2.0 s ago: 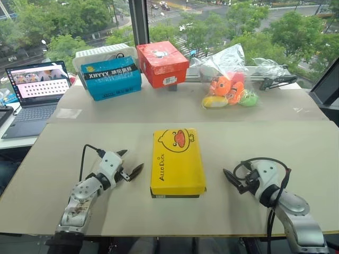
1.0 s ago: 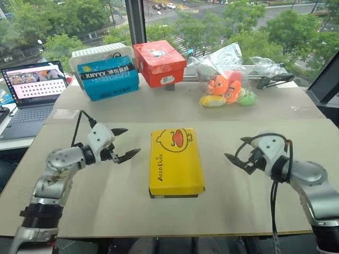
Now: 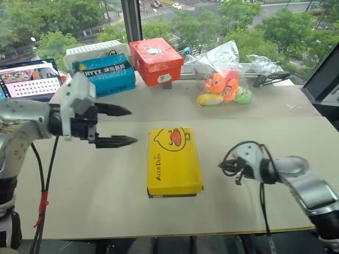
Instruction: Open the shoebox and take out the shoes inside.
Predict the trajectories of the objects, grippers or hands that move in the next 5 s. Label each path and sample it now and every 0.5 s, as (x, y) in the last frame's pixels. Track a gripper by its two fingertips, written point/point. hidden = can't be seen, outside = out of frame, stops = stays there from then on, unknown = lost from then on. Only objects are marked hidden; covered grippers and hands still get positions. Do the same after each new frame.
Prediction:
yellow and black shoebox: (175, 163) (166, 160) (155, 156) (143, 157) (138, 160) (138, 160) (138, 160) (140, 160) (143, 159) (142, 170) (139, 182)
green shoe with white sole: hidden hidden (171, 162) (171, 162) (171, 162) (171, 162) (171, 162) (173, 161) (175, 161) (170, 152) (162, 141)
green shoe with white sole: hidden hidden (152, 161) (152, 161) (152, 161) (152, 161) (152, 161) (154, 161) (156, 160) (153, 165) (148, 169)
left gripper: (132, 113)/(138, 140) (108, 112)/(119, 139) (88, 117)/(104, 145) (81, 124)/(98, 152) (104, 141)/(115, 167) (109, 142)/(120, 167) (114, 143)/(124, 168) (114, 143)/(124, 168) (113, 143)/(124, 168) (116, 141)/(126, 166) (120, 139)/(129, 164)
right gripper: (218, 166)/(221, 164) (177, 152)/(179, 151) (135, 134)/(137, 132) (126, 130)/(128, 127) (162, 128)/(165, 120) (159, 136)/(165, 124) (156, 145)/(166, 127) (155, 143)/(165, 129) (163, 150)/(171, 142) (161, 136)/(168, 131) (158, 121)/(164, 117)

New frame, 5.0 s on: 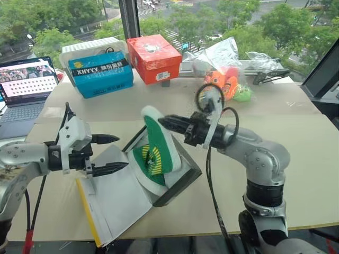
yellow and black shoebox: (139, 182) (133, 182) (125, 181) (124, 181) (126, 180) (127, 180) (129, 179) (129, 179) (128, 177) (127, 175) (118, 180)
green shoe with white sole: (162, 141) (183, 136) (212, 146) (206, 148) (206, 148) (218, 151) (232, 157) (224, 157) (221, 155) (218, 153) (214, 146)
green shoe with white sole: (148, 169) (142, 171) (135, 174) hidden (137, 173) (138, 172) (140, 171) (140, 171) (142, 172) (143, 172) (133, 175)
left gripper: (120, 139)/(129, 164) (121, 138)/(130, 163) (121, 138)/(130, 164) (121, 141)/(129, 167) (122, 138)/(131, 164) (124, 137)/(132, 163) (126, 135)/(133, 161) (128, 132)/(133, 159) (129, 131)/(134, 157) (130, 129)/(135, 155) (125, 127)/(131, 153)
right gripper: (158, 121)/(164, 117) (189, 116)/(193, 114) (224, 127)/(226, 125) (246, 142)/(264, 140) (188, 126)/(198, 122) (216, 146)/(222, 142) (229, 140)/(232, 138) (206, 122)/(208, 121) (193, 144)/(195, 142) (181, 165)/(183, 163) (170, 164)/(171, 162)

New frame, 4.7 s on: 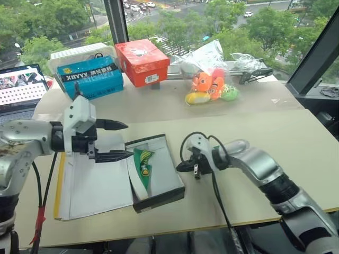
yellow and black shoebox: (125, 176) (113, 182) (105, 186) (103, 187) (101, 188) (101, 188) (101, 188) (101, 189) (100, 190) (105, 185) (120, 173)
green shoe with white sole: (218, 152) (211, 141) (206, 137) (205, 142) stops
green shoe with white sole: (140, 173) (129, 176) (121, 177) (118, 178) (117, 179) (117, 179) (117, 179) (116, 179) (115, 180) (120, 175) (133, 162)
left gripper: (128, 127)/(134, 153) (124, 126)/(130, 153) (115, 124)/(123, 152) (91, 122)/(99, 151) (65, 125)/(72, 155) (64, 130)/(69, 160) (61, 135)/(67, 165) (60, 134)/(69, 162) (63, 130)/(75, 157) (63, 135)/(77, 160) (69, 135)/(82, 160)
right gripper: (176, 169)/(177, 167) (166, 161)/(168, 159) (150, 141)/(152, 139) (134, 132)/(135, 130) (127, 155)/(129, 153) (118, 159)/(119, 156) (113, 162)/(114, 159) (117, 126)/(119, 124) (128, 102)/(134, 94) (137, 150)/(146, 136) (156, 147)/(158, 137)

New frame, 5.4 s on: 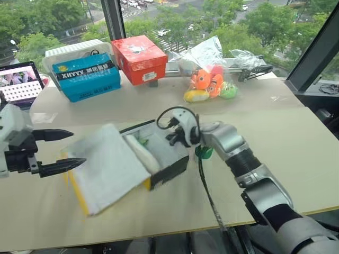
yellow and black shoebox: (131, 164) (146, 144) (154, 135) (154, 134) (153, 134) (152, 131) (138, 109) (126, 105) (137, 106) stops
green shoe with white sole: (206, 142) (209, 144) (211, 146) (211, 147) (209, 146) (209, 146) (209, 146) (210, 147) stops
green shoe with white sole: (142, 153) (156, 139) (163, 134) (164, 133) (163, 134) (166, 130) (158, 114) (162, 112) (213, 104) (251, 130) (243, 139)
left gripper: (74, 134)/(87, 159) (80, 133)/(92, 158) (85, 131)/(95, 156) (86, 132)/(96, 157) (85, 134)/(95, 158) (85, 134)/(95, 159) (89, 131)/(99, 156) (92, 130)/(101, 155) (103, 129)/(110, 153) (117, 126)/(121, 151) (117, 129)/(120, 154)
right gripper: (170, 144)/(166, 138) (171, 122)/(171, 117) (162, 98)/(168, 95) (150, 134)/(165, 106) (154, 140)/(163, 117) (157, 136)/(163, 116) (154, 119)/(163, 103) (162, 117)/(170, 113) (214, 115)/(222, 108) (247, 144)/(252, 133) (225, 157)/(233, 140)

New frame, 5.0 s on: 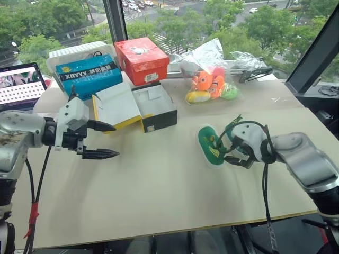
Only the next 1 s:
yellow and black shoebox: (137, 107) (142, 107) (148, 106)
green shoe with white sole: (212, 147) (216, 148) (221, 149)
green shoe with white sole: (242, 140) (247, 142) (253, 146)
left gripper: (117, 129)/(120, 154) (135, 132)/(143, 156) (123, 122)/(145, 132)
right gripper: (224, 158)/(232, 140) (214, 145)/(231, 124) (242, 126)/(267, 124)

